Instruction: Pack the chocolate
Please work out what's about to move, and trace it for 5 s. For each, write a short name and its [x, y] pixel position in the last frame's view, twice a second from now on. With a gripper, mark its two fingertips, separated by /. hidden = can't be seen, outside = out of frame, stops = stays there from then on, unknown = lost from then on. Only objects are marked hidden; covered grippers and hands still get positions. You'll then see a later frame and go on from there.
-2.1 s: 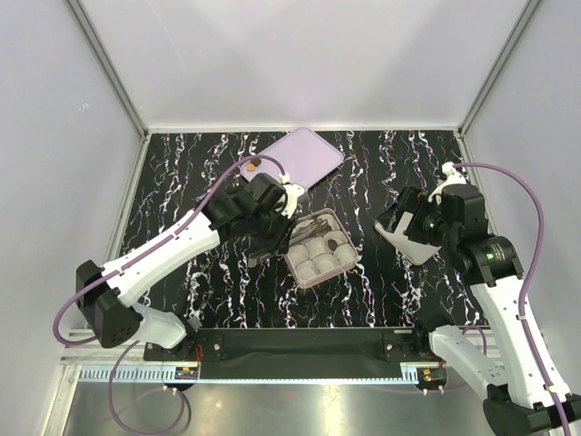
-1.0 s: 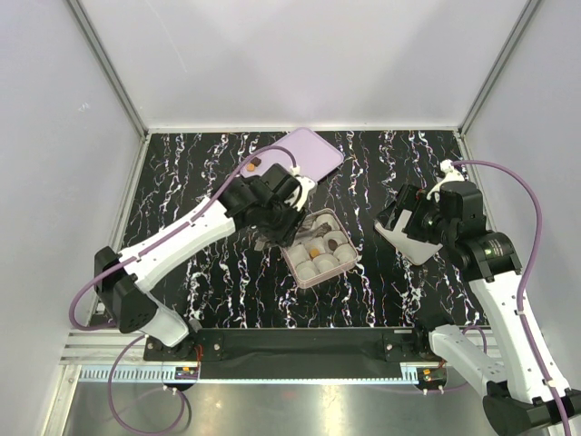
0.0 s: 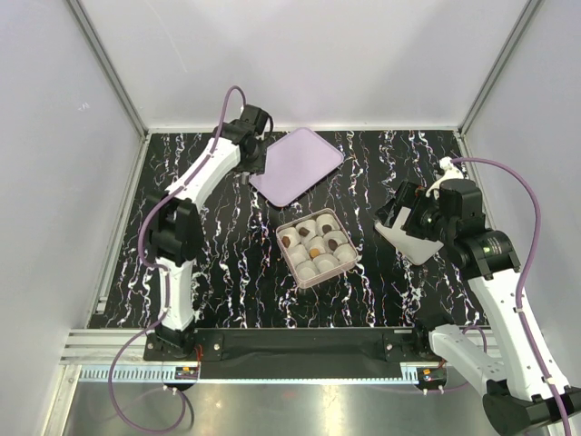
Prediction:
metal tongs: [252, 167] [252, 169] [255, 171] [255, 170] [265, 176] [275, 226] [271, 243] [271, 252] [269, 216] [253, 179] [248, 175]
dark chocolate piece: hidden hidden hidden hidden hidden [302, 214] [302, 233] [297, 254] [296, 260] stops
robot's left gripper: [243, 171]/[256, 173] [246, 173]/[258, 175] [249, 177]/[261, 178] [250, 178]/[259, 179] [259, 182]/[267, 183] [268, 232]/[275, 235] [262, 249]/[269, 254] [260, 255]/[268, 260] [260, 237]/[272, 243] [241, 183]/[254, 185] [239, 177]/[252, 179]

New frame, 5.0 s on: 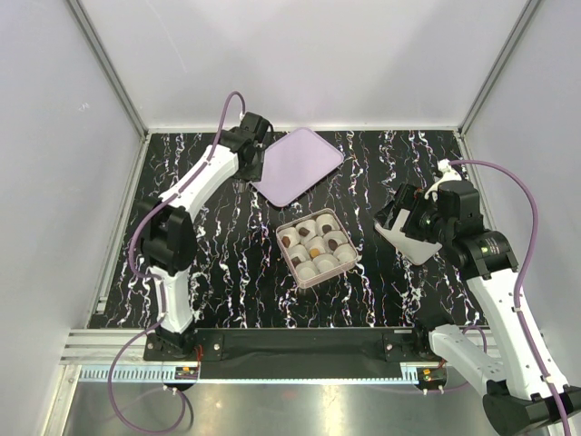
metal tongs: [248, 174] [247, 173] [248, 174] [248, 174] [248, 174] [264, 175] [285, 178] [296, 183] stops
robot's left gripper: [239, 178]/[251, 179] [238, 178]/[250, 180] [240, 182]/[251, 183] [241, 182]/[250, 183] [243, 183]/[252, 184] [249, 181]/[259, 183] [272, 179]/[284, 183] [286, 186]/[297, 192] stops

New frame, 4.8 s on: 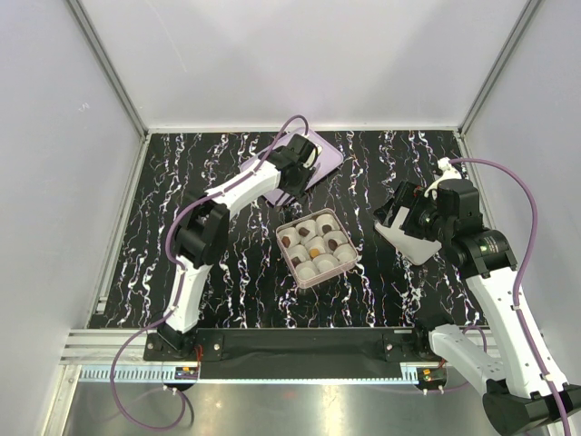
metal tongs: [299, 186] [298, 186] [297, 185] [295, 184] [292, 181] [292, 176] [295, 180] [297, 182] [298, 183] [296, 183] [295, 176]
robot's left gripper: [287, 189]/[297, 194] [287, 191]/[295, 195] [287, 190]/[294, 195] [284, 189]/[292, 194] [283, 184]/[291, 188] [282, 177]/[293, 182] [286, 184]/[297, 190] [289, 181]/[300, 187] [290, 184]/[299, 188] [289, 185]/[296, 189] [286, 178]/[294, 182]

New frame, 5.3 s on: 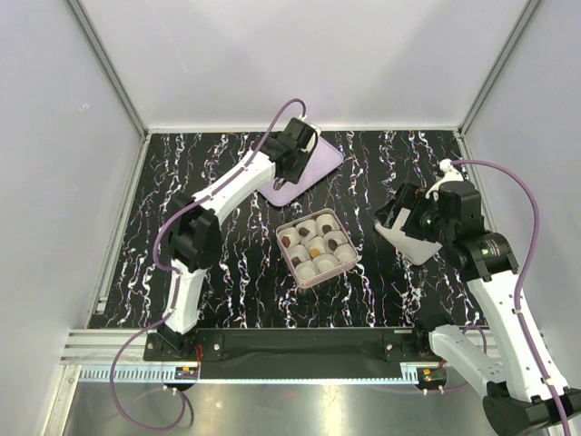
metal tongs: [293, 170] [290, 177] [304, 232] [315, 248] [306, 248] [244, 235] [206, 232] [213, 244] [218, 253] stops
robot's left gripper: [284, 173]/[292, 177] [282, 179]/[290, 183] [295, 238]/[302, 245] [308, 251]/[315, 257] [310, 251]/[319, 259] [252, 193]/[266, 195] [202, 225]/[216, 223] [200, 237]/[223, 233] [195, 240]/[226, 233] [212, 210]/[241, 204] [232, 219]/[256, 215]
robot's right gripper: [378, 213]/[406, 222] [378, 213]/[406, 222] [384, 217]/[412, 226] [385, 218]/[414, 228] [388, 216]/[417, 226] [388, 216]/[417, 226] [386, 222]/[414, 231] [383, 224]/[411, 233] [377, 224]/[405, 235] [387, 206]/[405, 217] [399, 201]/[408, 209]

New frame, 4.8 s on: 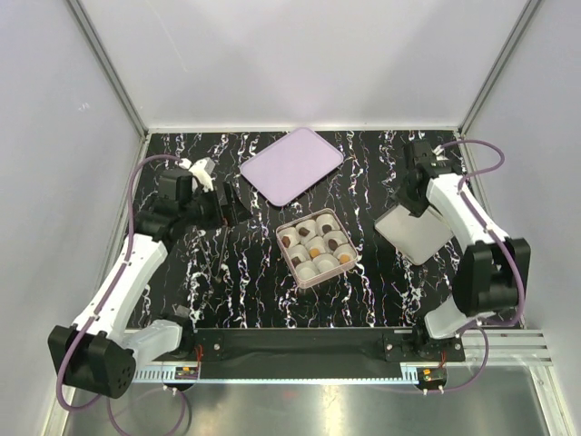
pink tin lid with rabbit picture: [414, 230] [414, 230] [414, 230] [414, 230] [403, 210] [370, 144] [344, 114] [330, 118] [327, 125] [322, 145] [316, 178]
robot's left gripper: [225, 219]/[251, 215] [242, 221]/[262, 218] [241, 219]/[259, 214] [241, 219]/[259, 215] [242, 217]/[259, 212] [258, 162]/[263, 160] [283, 123]/[276, 127] [320, 124]/[310, 120] [312, 120]/[304, 114] [302, 131]/[299, 127] [306, 165]/[305, 163]
robot's right gripper: [399, 205]/[411, 213] [390, 201]/[399, 208] [390, 200]/[397, 207] [392, 209]/[395, 211] [387, 189]/[387, 189] [361, 125]/[361, 125] [359, 110]/[359, 110] [345, 117]/[345, 117] [340, 127]/[340, 127] [356, 140]/[357, 142] [350, 171]/[354, 175]

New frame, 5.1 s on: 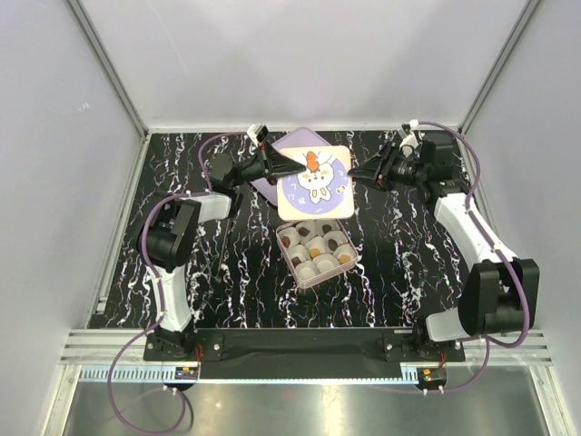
pink tin lid with rabbit picture: [315, 183] [314, 194] [315, 204] [317, 214] [319, 223] [316, 230] [323, 227] [332, 225] [336, 225] [341, 217] [337, 204]
robot's left gripper: [306, 168]/[305, 166] [306, 178]/[305, 175] [297, 206]/[296, 195] [286, 211]/[285, 202] [263, 202]/[274, 193] [259, 216]/[273, 209] [264, 215]/[277, 210] [272, 217]/[285, 213] [272, 220]/[286, 215] [273, 217]/[286, 212] [278, 211]/[291, 206]
robot's right gripper: [349, 173]/[353, 177] [345, 186]/[347, 188] [343, 191]/[344, 192] [343, 200]/[344, 201] [343, 203]/[343, 204] [335, 209]/[335, 210] [329, 203]/[329, 204] [337, 198]/[337, 199] [346, 200]/[346, 200] [347, 192]/[347, 192] [342, 179]/[342, 179]

